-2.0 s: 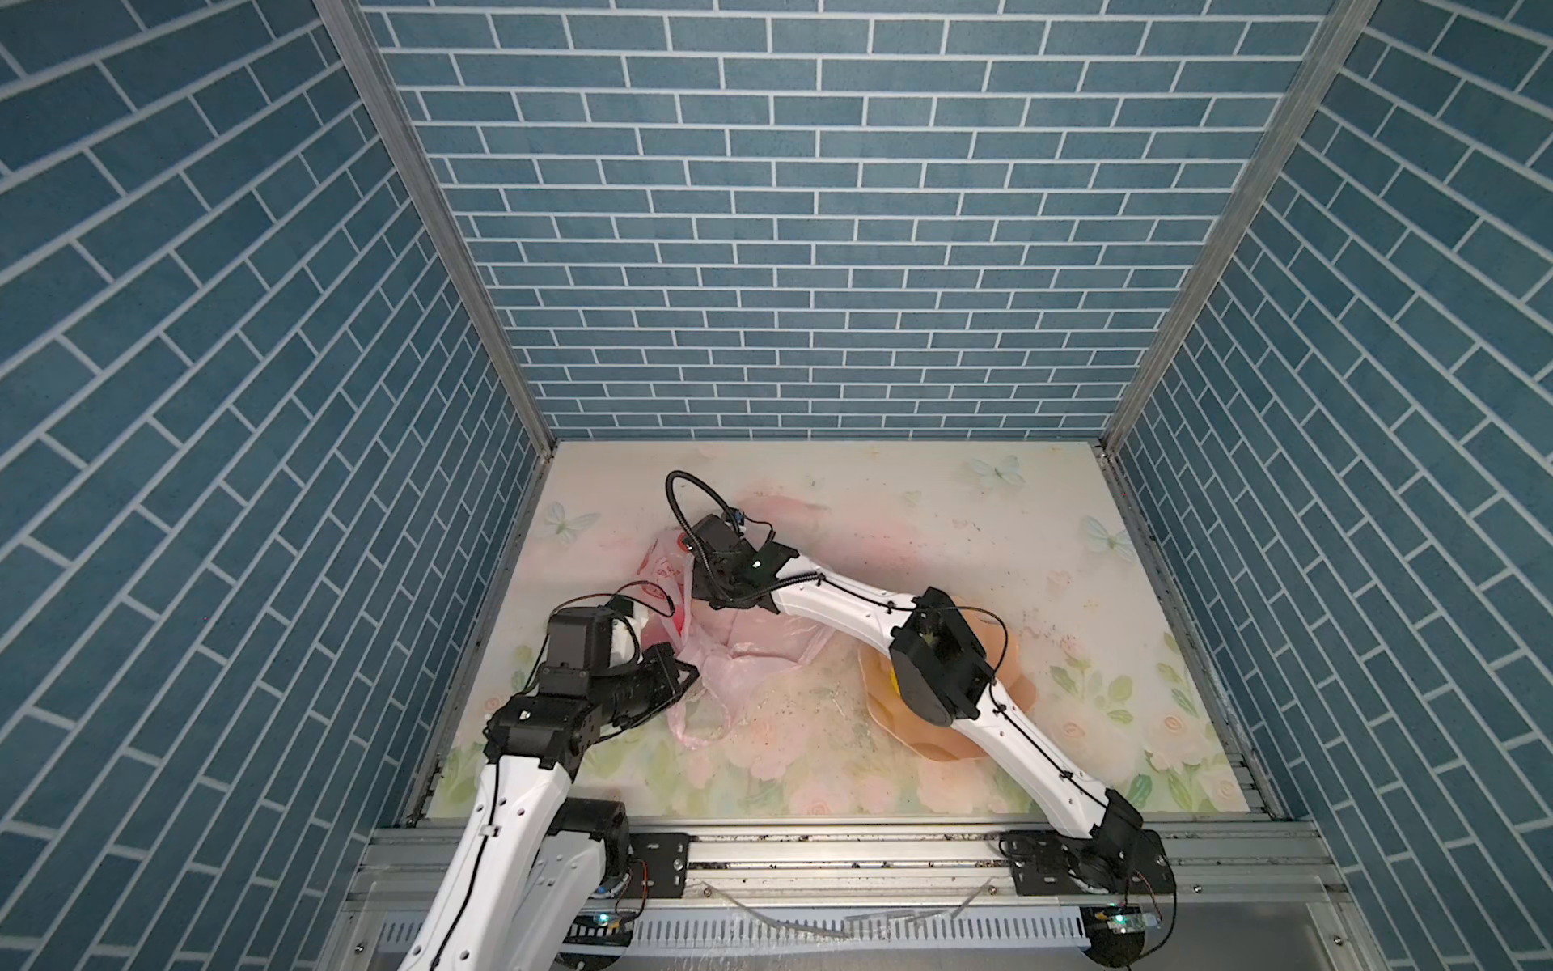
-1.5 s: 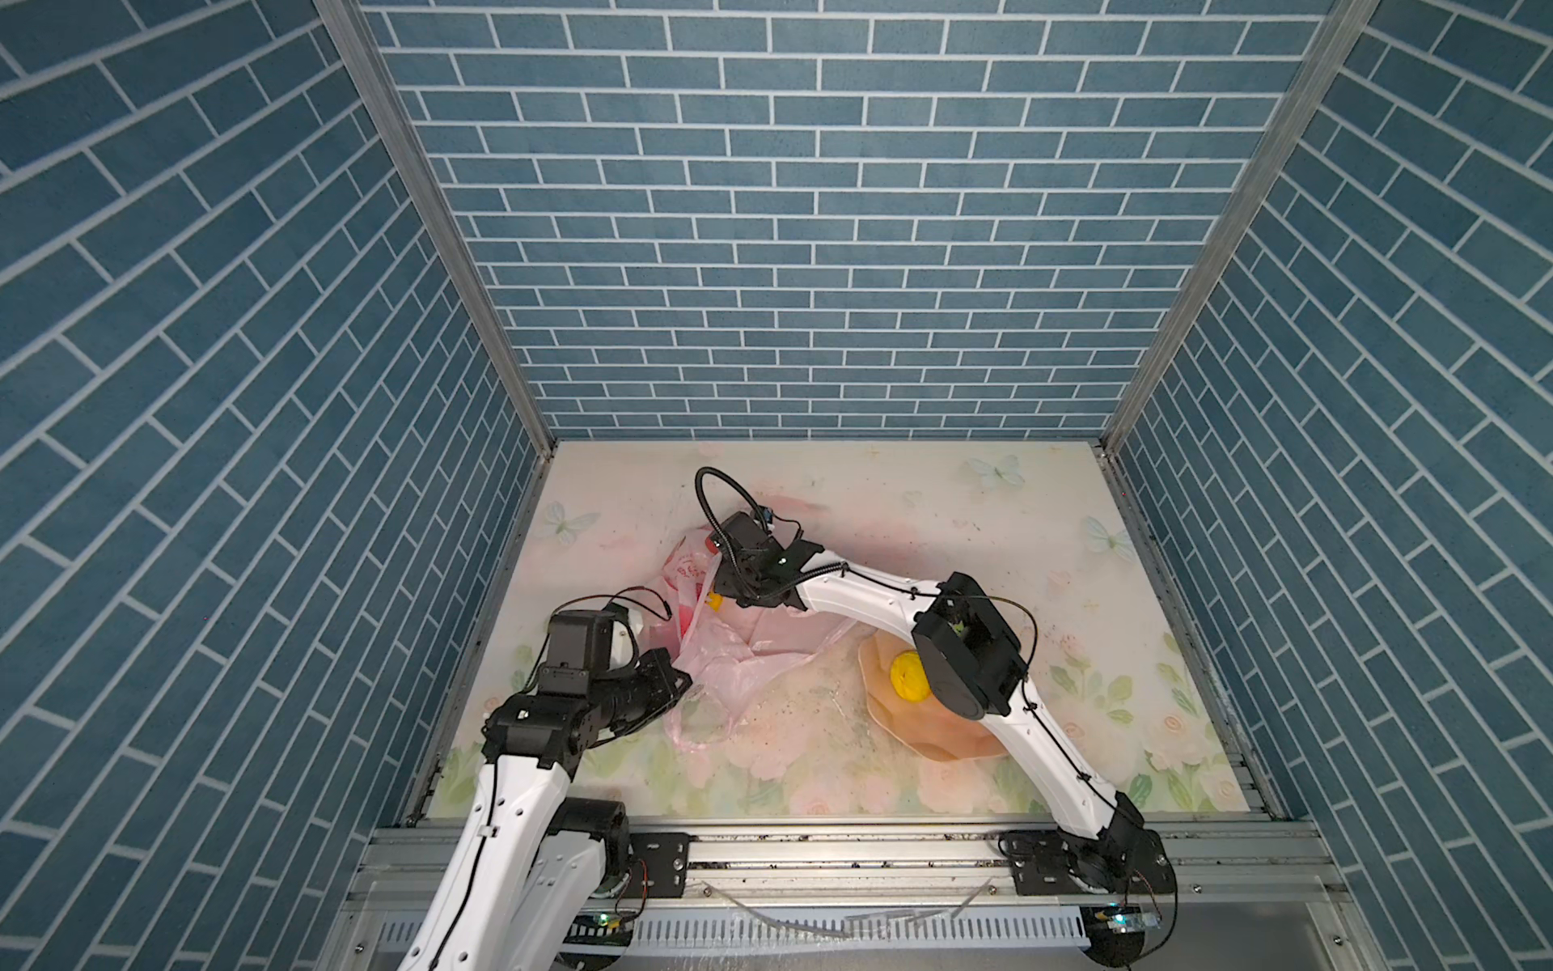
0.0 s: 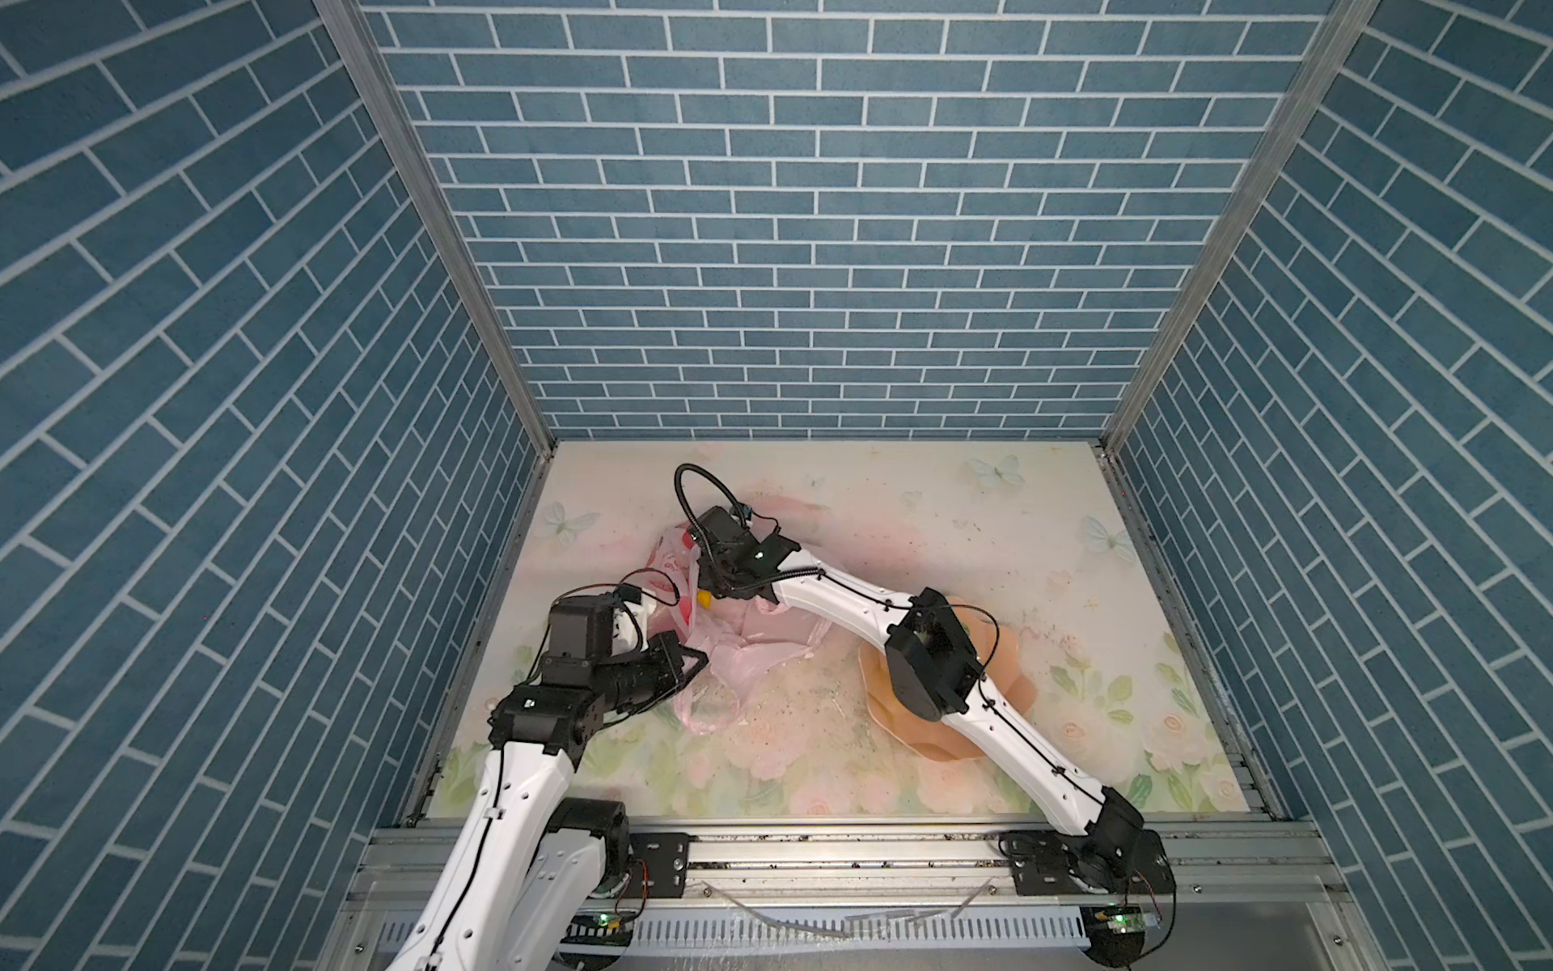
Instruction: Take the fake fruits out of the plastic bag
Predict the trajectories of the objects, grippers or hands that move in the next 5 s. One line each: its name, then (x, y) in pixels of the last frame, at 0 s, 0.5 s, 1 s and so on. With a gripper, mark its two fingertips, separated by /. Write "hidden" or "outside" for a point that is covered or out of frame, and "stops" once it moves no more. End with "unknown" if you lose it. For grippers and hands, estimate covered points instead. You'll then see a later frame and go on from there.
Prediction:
pink plastic bag: (730, 621) (740, 615) (748, 609) (755, 602) (758, 588) (760, 576) (761, 565) stops
yellow banana: (708, 592) (724, 589) (736, 586) (743, 582) (748, 577) (762, 575) (809, 587) (857, 611) (910, 680) (915, 689) (917, 693)
left gripper: (706, 655)/(704, 663) (703, 660)/(701, 667) (700, 659)/(697, 667) (696, 646)/(693, 654) (692, 612)/(690, 621) (690, 582)/(687, 592) (692, 569)/(690, 579) (693, 558)/(691, 568) stops
right gripper: (701, 580)/(718, 597) (715, 577)/(732, 594) (727, 572)/(744, 589) (736, 566)/(753, 583) (738, 567)/(754, 583) (749, 571)/(764, 586) (794, 584)/(810, 600) (840, 609)/(859, 625) (893, 682)/(917, 694) (898, 694)/(922, 704) (902, 700)/(926, 706)

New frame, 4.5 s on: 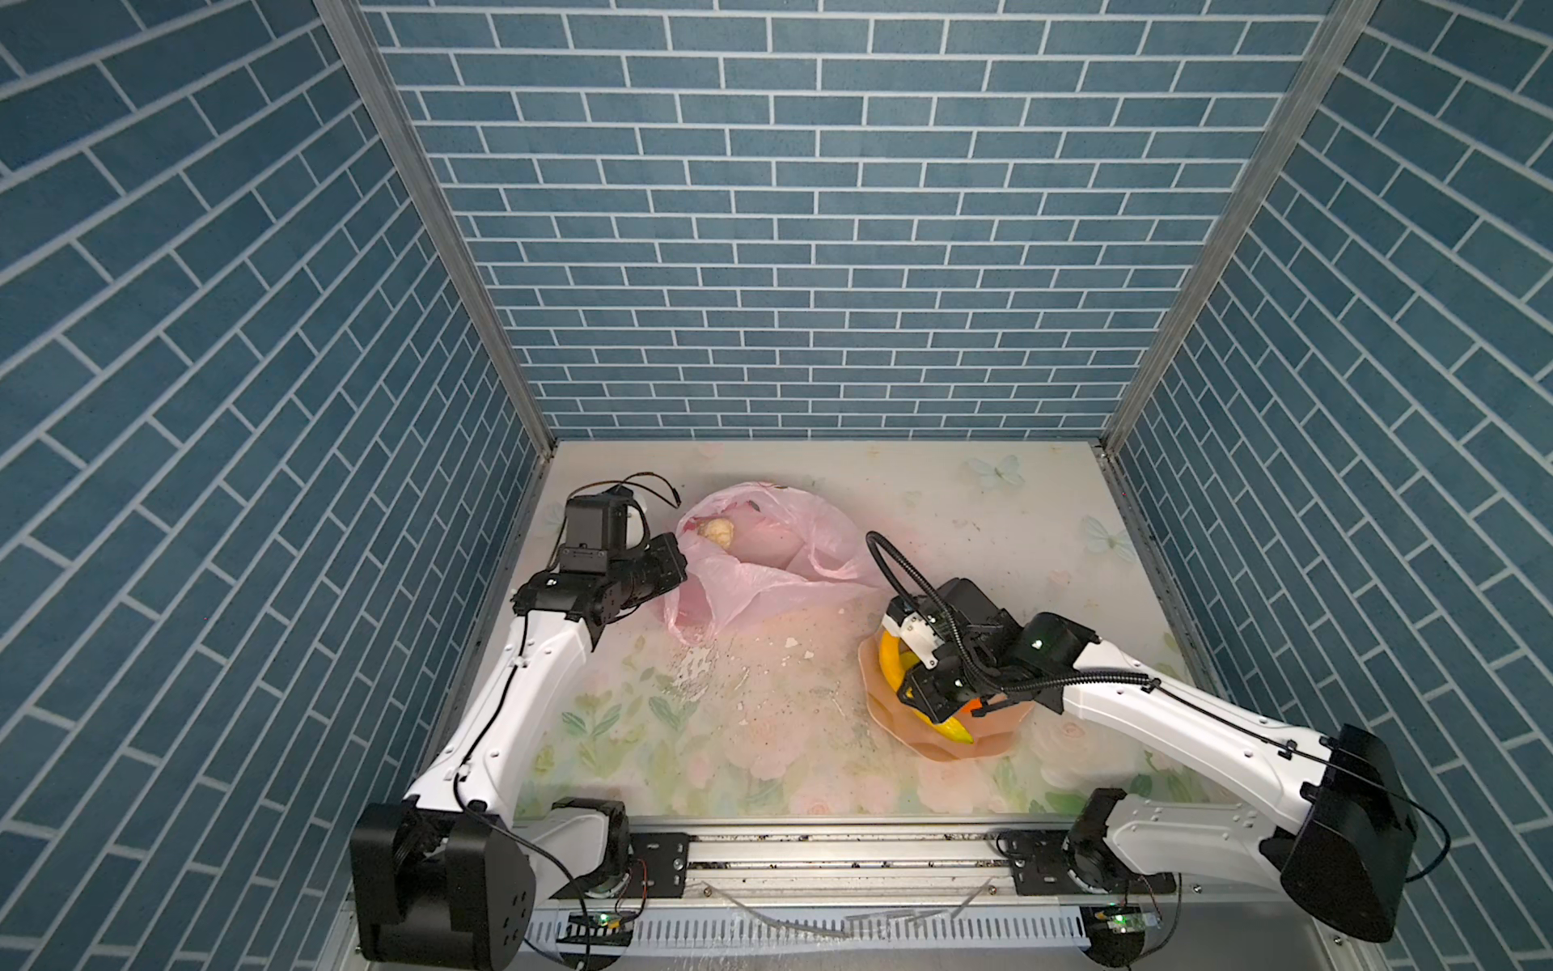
pink plastic bag: (767, 556) (767, 554) (767, 555) (767, 556) (764, 556) (762, 598) (751, 619) (748, 620) (753, 623) (755, 618) (747, 598)
beige round fruit: (718, 532) (718, 532) (718, 532) (718, 532) (718, 534) hidden hidden hidden hidden (712, 585) (717, 575)
left gripper: (687, 561)/(687, 570) (687, 553)/(687, 562) (687, 555)/(687, 565) (687, 556)/(687, 566) (677, 553)/(677, 563) (667, 627)/(667, 637) (657, 649)/(657, 658) (656, 640)/(656, 650) (659, 638)/(659, 648) (661, 631)/(661, 641) (656, 595)/(656, 604)
right gripper: (898, 694)/(922, 704) (902, 700)/(926, 706) (903, 702)/(927, 706) (900, 706)/(934, 711) (900, 677)/(934, 697) (833, 609)/(863, 638) (752, 607)/(786, 635) (756, 600)/(793, 627) (738, 594)/(774, 615) (721, 565)/(755, 585) (725, 539)/(756, 560)

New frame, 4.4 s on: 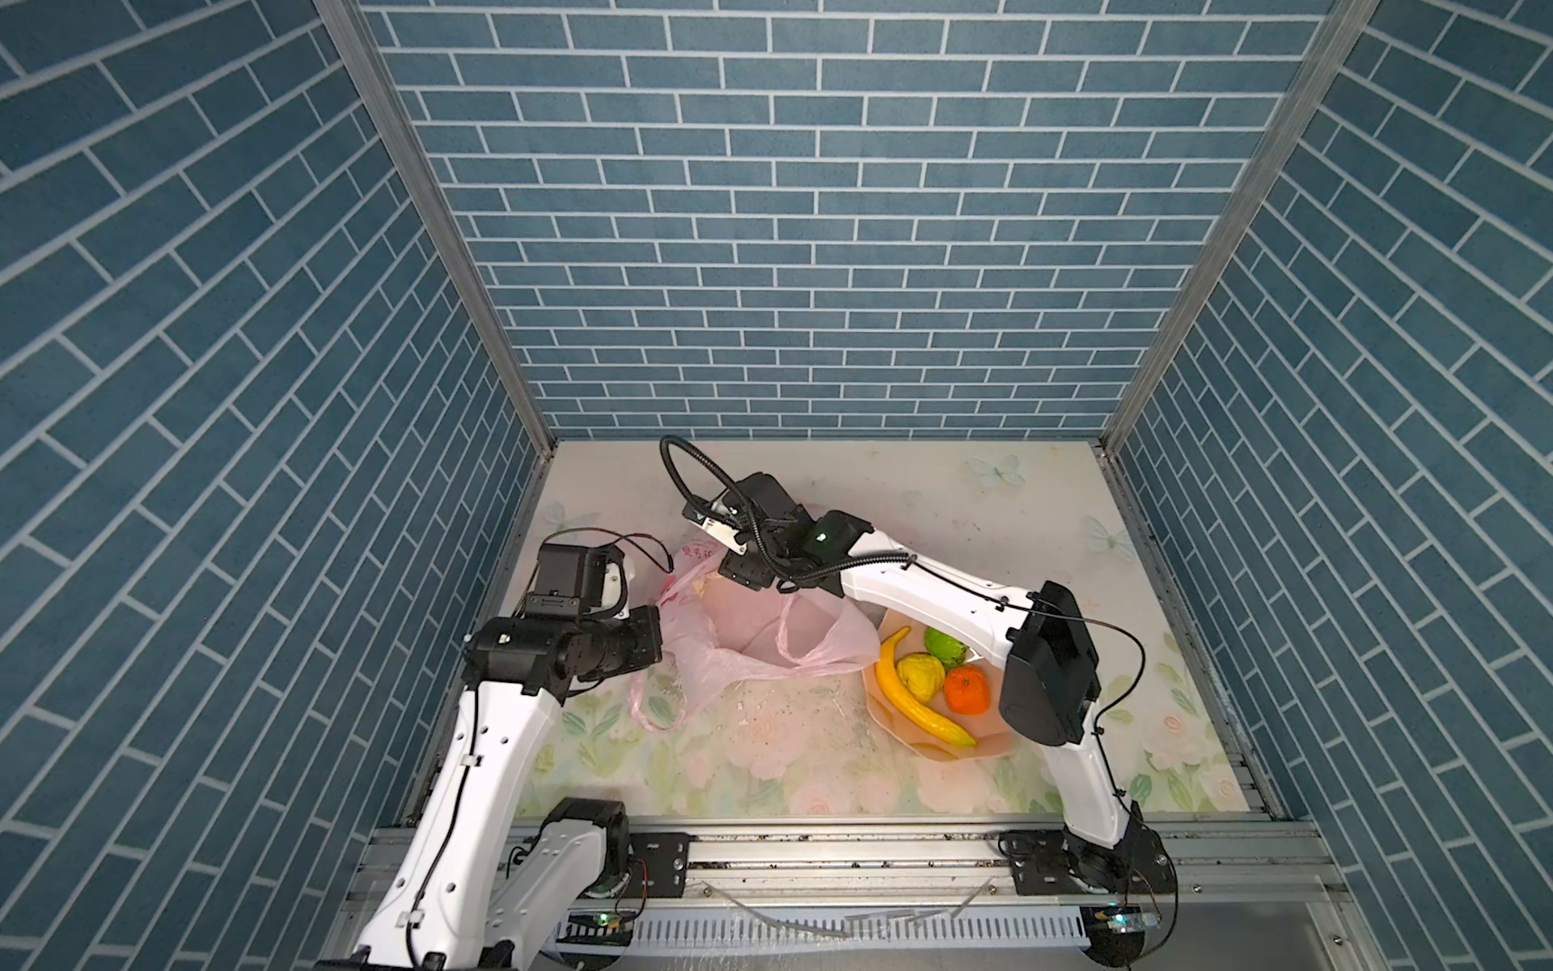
pink plastic bag: (757, 621) (749, 602) (740, 582) (723, 547) (723, 545) (741, 593) (747, 618) (745, 621) (742, 613) stops
beige round fruit: (711, 587) (716, 577) (720, 567) (732, 556) (745, 548) hidden hidden hidden hidden hidden hidden
red fruit: hidden hidden hidden hidden (687, 558) (682, 580) hidden hidden (682, 594) (682, 590) hidden
left gripper: (663, 638)/(663, 648) (657, 602)/(657, 612) (651, 566)/(651, 575) (642, 512)/(642, 522) (639, 510)/(639, 519) (645, 593)/(645, 603) (645, 633)/(645, 642) (641, 627)/(641, 637) (638, 606)/(638, 616) (639, 592)/(639, 602) (643, 604)/(643, 614)
right gripper: (721, 570)/(755, 590) (724, 544)/(756, 565) (728, 518)/(757, 539) (728, 484)/(753, 506) (736, 495)/(761, 517) (754, 569)/(785, 592) (764, 604)/(804, 636) (768, 604)/(817, 648) (745, 643)/(790, 674) (732, 650)/(770, 668) (714, 626)/(748, 644)

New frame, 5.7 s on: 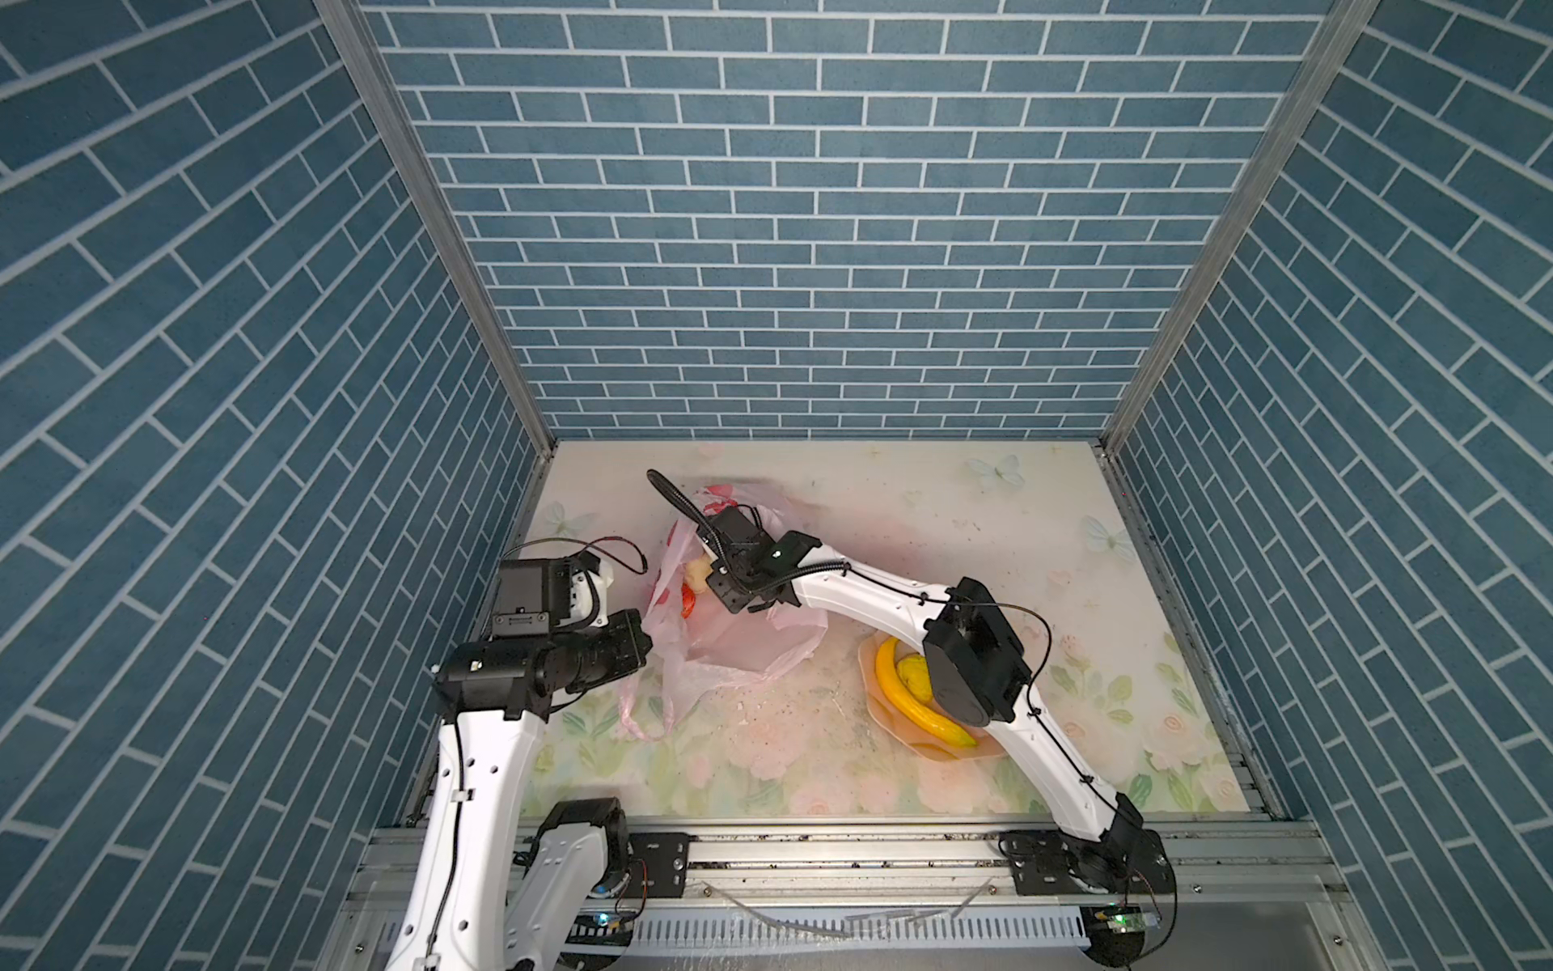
pink plastic bag: (730, 597) (736, 587) (739, 577) (740, 571) (740, 569) (740, 563) (742, 554) (747, 557) (753, 572) stops
beige round fruit: (701, 575) (706, 569) (716, 564) (722, 558) (725, 554) (728, 556) (732, 558) (733, 556) (729, 552) (757, 526) (894, 560)
left gripper: (650, 638)/(650, 648) (661, 610)/(659, 619) (669, 586)/(667, 594) (675, 576)/(673, 584) (677, 569)/(675, 577) (675, 546)/(672, 554) (672, 519)/(670, 529) (672, 522)/(669, 532) (670, 546)/(668, 556) stops
right gripper: (708, 583)/(733, 612) (712, 554)/(731, 587) (713, 538)/(726, 572) (712, 536)/(723, 569) (715, 535)/(725, 569) (720, 537)/(731, 571) (724, 544)/(739, 578) (721, 548)/(742, 581) (723, 540)/(742, 572) (750, 518)/(770, 547) (886, 554)/(899, 585)

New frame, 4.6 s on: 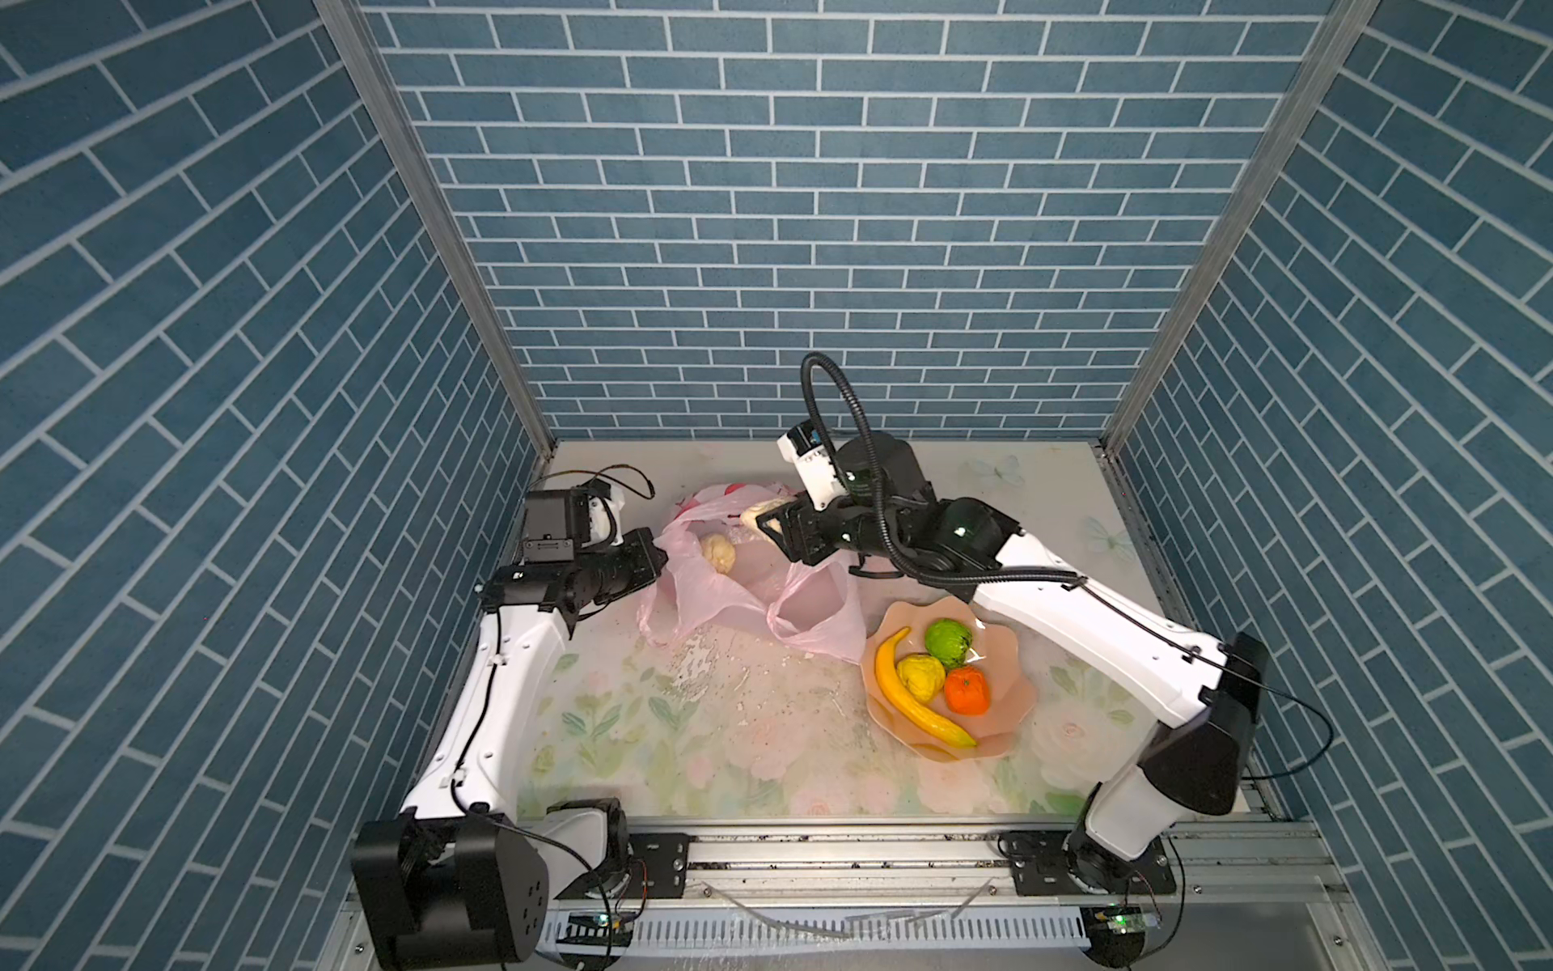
beige round fruit: (764, 519) (926, 570) hidden hidden hidden hidden (995, 677) (995, 677) (995, 677) (995, 677) hidden
left gripper: (665, 553)/(665, 563) (665, 553)/(665, 563) (665, 559)/(664, 569) (665, 567)/(663, 576) (666, 570)/(664, 580) (667, 575)/(664, 585) (663, 588)/(661, 598) (655, 614)/(655, 624) (657, 611)/(655, 621) (659, 600)/(656, 610) (662, 617)/(660, 626)
right gripper: (757, 512)/(776, 541) (919, 565)/(930, 596) (959, 609)/(973, 643) (969, 652)/(987, 688) (969, 661)/(990, 698) (966, 655)/(988, 691) (932, 615)/(954, 649) (796, 583)/(827, 634) (749, 616)/(782, 655) (715, 636)/(748, 666) (699, 615)/(729, 646)

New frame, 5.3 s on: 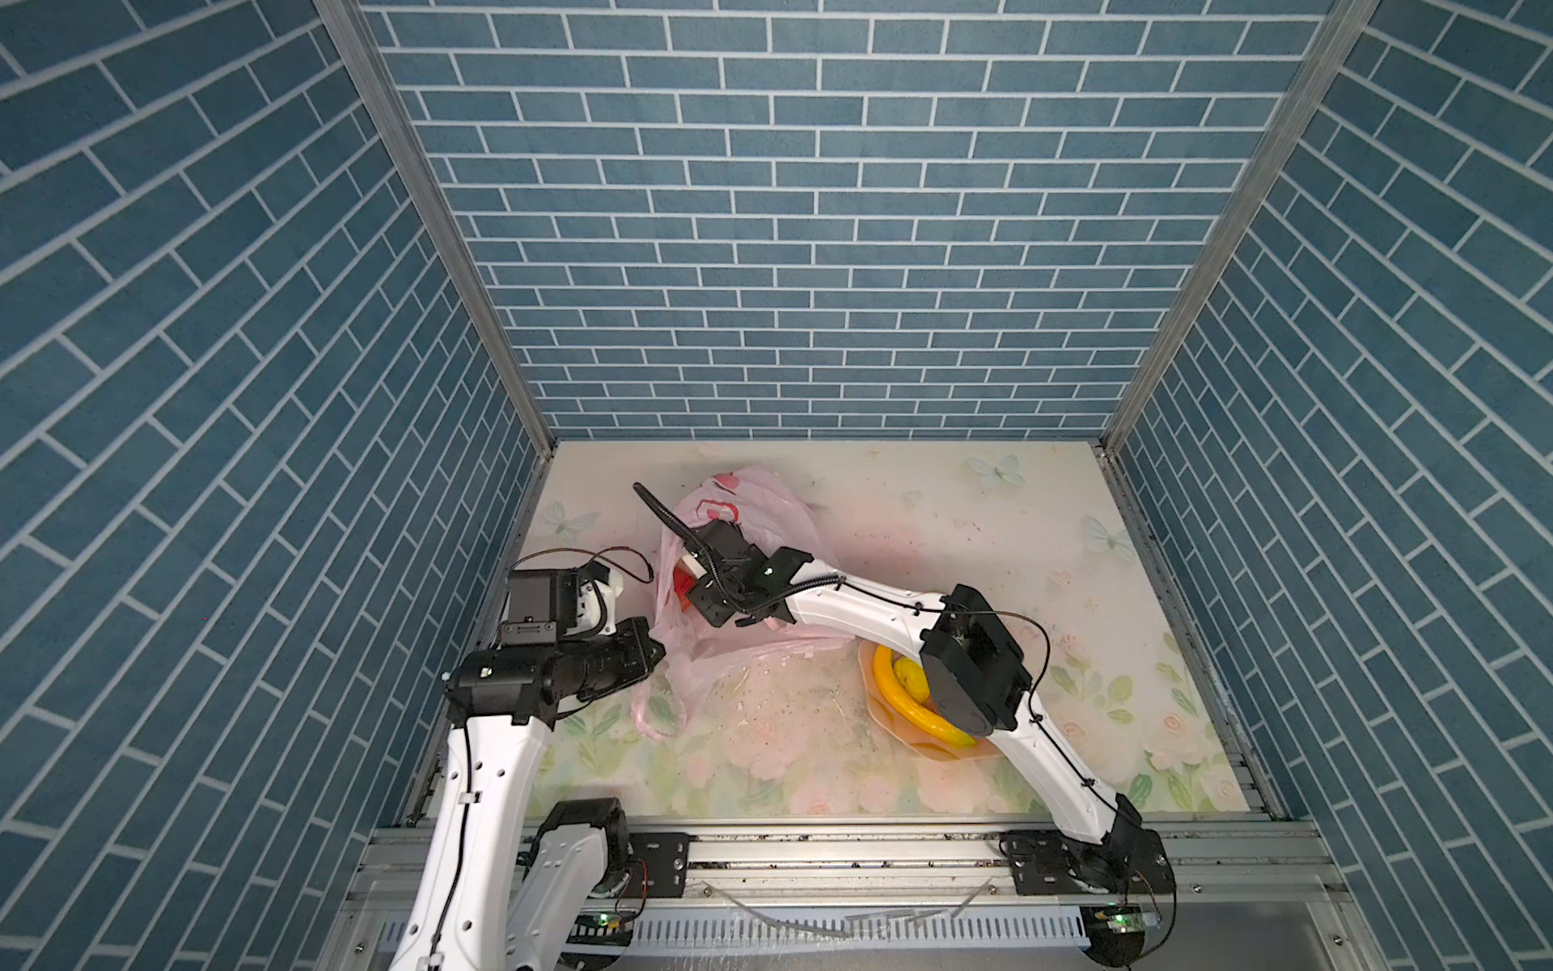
pink plastic bag: (738, 590) (733, 578) (730, 578) (728, 578) (733, 578) (742, 553) (748, 559) (754, 570) stops
beige round fruit: hidden hidden hidden hidden (723, 568) (735, 573) (761, 567) (799, 549) (841, 550) (894, 603) (922, 631)
red fruit: (687, 583) (687, 590) (687, 593) (687, 595) (687, 585) (704, 551) stops
left gripper: (665, 648)/(663, 655) (667, 651)/(665, 658) (669, 654)/(666, 661) (670, 655)/(667, 663) (658, 641)/(655, 651) (655, 563)/(655, 573) (660, 546)/(657, 556) (665, 546)/(663, 556) (670, 548)/(667, 558) stops
right gripper: (689, 592)/(716, 624) (692, 561)/(694, 595) (699, 555)/(695, 587) (704, 551)/(699, 583) (713, 556)/(718, 585) (733, 563)/(740, 597) (755, 565)/(771, 593) (791, 554)/(813, 574) (830, 558)/(856, 575) (878, 601)/(897, 631) (903, 624)/(920, 660)

